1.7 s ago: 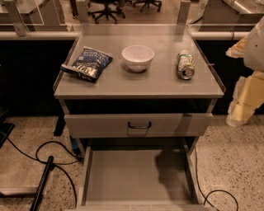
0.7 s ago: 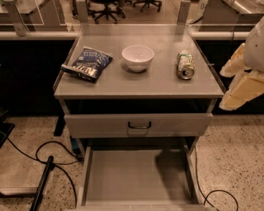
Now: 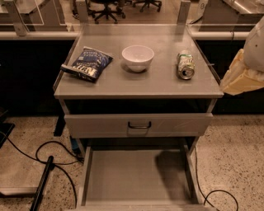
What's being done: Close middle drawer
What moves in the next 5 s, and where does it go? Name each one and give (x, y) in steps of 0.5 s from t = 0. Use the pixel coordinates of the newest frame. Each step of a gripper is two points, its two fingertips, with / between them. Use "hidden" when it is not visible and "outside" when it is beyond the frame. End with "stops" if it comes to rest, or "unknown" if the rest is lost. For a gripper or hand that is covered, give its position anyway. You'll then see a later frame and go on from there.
robot gripper with yellow fingers: (223, 90)/(221, 86) (239, 99)/(238, 95) outside outside (252, 177)/(250, 173) (230, 202)/(228, 201) (219, 209)/(217, 209) outside outside outside outside

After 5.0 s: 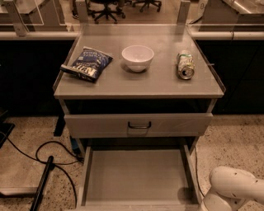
robot gripper with yellow fingers: outside outside outside outside outside (187, 209)/(185, 207) (189, 209)/(187, 208) (199, 209)/(197, 209) (201, 209)/(199, 209) outside outside

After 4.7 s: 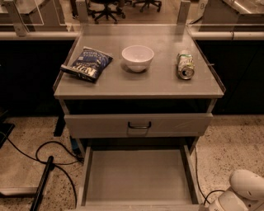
gray drawer with black handle: (138, 181) (138, 179) (138, 178) (138, 177) (138, 176) (138, 169) (138, 158) (138, 158) (138, 152) (138, 147) (138, 145)
robot gripper with yellow fingers: outside outside outside (194, 209)/(193, 209) (191, 209)/(190, 209) (187, 207)/(185, 204) (183, 195)/(181, 191) (181, 192)/(179, 188) (179, 184)/(177, 181) (176, 177)/(174, 174) (175, 173)/(173, 170)

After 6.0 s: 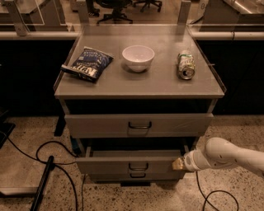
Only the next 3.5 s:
gray drawer with black handle: (137, 143) (137, 140) (137, 136) (137, 136) stops
robot gripper with yellow fingers: (173, 168)/(172, 164) (172, 165)/(171, 161) (171, 159)/(170, 156) (170, 159)/(169, 155) (168, 157)/(167, 153) (168, 156)/(167, 152) (175, 164)/(175, 160) (183, 172)/(182, 168)

